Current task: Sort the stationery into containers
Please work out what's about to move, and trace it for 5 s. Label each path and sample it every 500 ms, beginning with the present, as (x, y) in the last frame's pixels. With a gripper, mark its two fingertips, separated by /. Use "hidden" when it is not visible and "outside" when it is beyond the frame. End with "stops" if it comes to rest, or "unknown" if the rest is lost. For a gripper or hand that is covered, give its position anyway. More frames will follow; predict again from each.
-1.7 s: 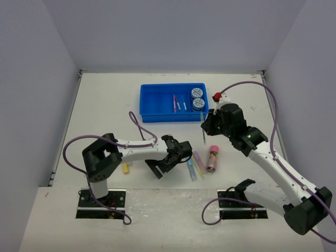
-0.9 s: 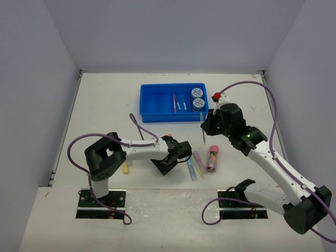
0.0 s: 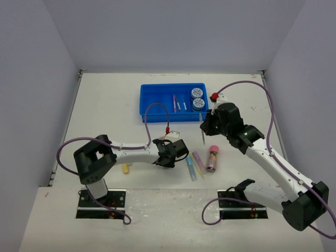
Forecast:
green pen: (202, 129) (203, 129) (203, 129) (206, 128) (208, 127) (208, 127) (206, 128) (202, 129) (193, 137) (178, 150) (180, 148)
clear cap of green pen: hidden hidden hidden hidden hidden hidden hidden hidden (162, 119) (173, 122) (179, 126)
robot's left gripper: (164, 162)/(169, 164) (168, 166)/(173, 169) (165, 167)/(175, 173) (162, 167)/(180, 167) (166, 172)/(174, 169) (166, 169)/(172, 167) (168, 170)/(170, 169) (166, 164)/(166, 164) (157, 114)/(157, 114) (173, 123)/(173, 123) (179, 126)/(179, 126)
robot's right gripper: (202, 126)/(202, 126) (201, 127)/(202, 127) (201, 127)/(202, 127) (206, 124)/(207, 124) (208, 123)/(209, 123) (208, 123)/(208, 123) (208, 123)/(208, 123) (206, 123)/(207, 123) (189, 138)/(189, 137) (177, 148)/(178, 148) (179, 145)/(180, 145)

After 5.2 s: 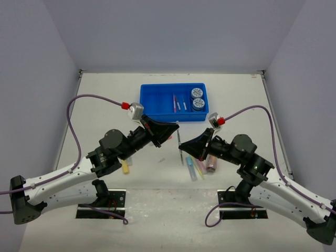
green pen: (180, 147) (180, 146) (180, 146) (181, 145) (181, 144) (181, 140) (179, 138) (178, 138) (177, 141) stops
robot's left gripper: (178, 124)/(178, 124) (177, 123)/(177, 123) (177, 122)/(177, 122) (177, 122)/(177, 122) (178, 122)/(178, 122) (180, 123)/(180, 123) (178, 124)/(180, 125) (181, 128)/(181, 128) (174, 122)/(181, 128) (173, 116)/(178, 120) (179, 123)/(179, 123)
robot's right gripper: (180, 145)/(180, 145) (180, 144)/(180, 144) (180, 145)/(180, 144) (180, 144)/(180, 144) (180, 143)/(181, 142) (180, 138)/(180, 137) (179, 135)/(179, 135) (174, 139)/(177, 136) (172, 140)/(172, 139) stops

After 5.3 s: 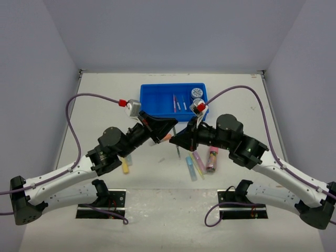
green pen: (176, 140) (170, 135) (171, 134) (174, 111) (179, 99) (181, 100) (182, 103) stops
thin yellow pen: (196, 166) (196, 166) (196, 166) (196, 166) (196, 166) (196, 166) (196, 166) (196, 166) (196, 166) (194, 166) (197, 159)
clear cap of green pen: hidden hidden hidden (173, 91) hidden hidden (181, 96) stops
robot's left gripper: (177, 121)/(177, 121) (169, 118)/(169, 118) (168, 117)/(168, 117) (140, 103)/(160, 100) (128, 123)/(148, 123) (126, 133)/(146, 134) (126, 136)/(147, 135) (127, 138)/(147, 139) (132, 140)/(152, 142) (137, 141)/(156, 144) (142, 146)/(160, 147)
robot's right gripper: (170, 138)/(171, 137) (165, 133)/(165, 132) (165, 132)/(166, 131) (165, 115)/(166, 114) (178, 86)/(180, 86) (178, 96)/(184, 96) (187, 107)/(193, 106) (199, 153)/(203, 152) (195, 163)/(198, 162) (193, 166)/(196, 165) (195, 162)/(196, 162)

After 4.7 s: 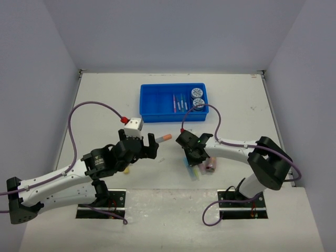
thin yellow pen: (194, 166) (199, 153) (204, 141) (205, 137) stops
robot's left gripper: (139, 141)/(158, 144) (146, 154)/(164, 152) (153, 166)/(161, 159) (158, 163)/(164, 157) (156, 163)/(163, 156) (159, 162)/(164, 158) (161, 160)/(165, 158) (162, 158)/(171, 159) (156, 158)/(170, 156) (163, 160)/(171, 156) (166, 159)/(166, 159)
robot's right gripper: (193, 165)/(193, 164) (197, 148)/(198, 148) (204, 138)/(205, 138) (205, 134)/(205, 134) stops

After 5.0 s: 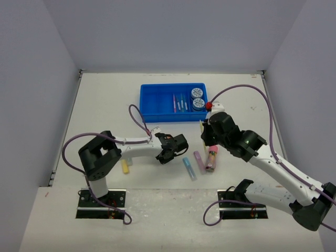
thin yellow pen: (203, 137) (203, 137) (203, 136) (203, 136) (203, 136) (196, 137) (177, 142) (171, 142) (168, 142) (168, 137) (167, 133)
robot's left gripper: (166, 159)/(166, 159) (165, 159)/(167, 158) (166, 150)/(173, 151) (167, 153)/(172, 156) (170, 156)/(172, 157) (169, 155)/(169, 155) (168, 115)/(168, 115) (164, 117)/(164, 117) (165, 118)/(165, 118) stops
robot's right gripper: (203, 136)/(204, 135) (203, 135)/(203, 135) (203, 135)/(203, 135) (203, 135)/(204, 135) (203, 135)/(204, 135) (200, 136)/(200, 135) (174, 143)/(175, 143) (169, 142)/(169, 141) (168, 141)/(168, 141) (168, 137)/(168, 136) (167, 131)/(167, 130)

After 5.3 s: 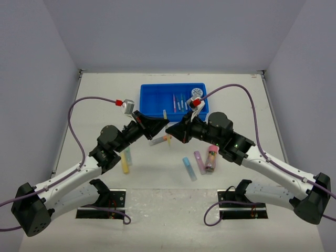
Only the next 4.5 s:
thin yellow pen: (167, 130) (168, 132) (168, 135) (168, 136) (166, 131) (165, 125) (174, 106) (182, 94) (183, 102) (183, 103)
clear cap of yellow pen: (165, 113) hidden hidden hidden hidden (161, 107) hidden hidden (182, 96) (182, 96)
robot's left gripper: (168, 120)/(168, 120) (168, 122)/(169, 123) (164, 112)/(168, 117) (168, 116)/(168, 116) (167, 113)/(167, 113) (163, 110)/(163, 110) (121, 98)/(140, 92) (109, 124)/(130, 122) (108, 130)/(128, 129) (108, 131)/(128, 129)
robot's right gripper: (166, 129)/(167, 129) (161, 132)/(161, 131) (162, 135)/(162, 134) (162, 136)/(163, 135) (163, 131)/(164, 130) (159, 126)/(160, 125) (173, 109)/(174, 109) (178, 88)/(180, 88) (178, 94)/(186, 93) (183, 128)/(195, 125)

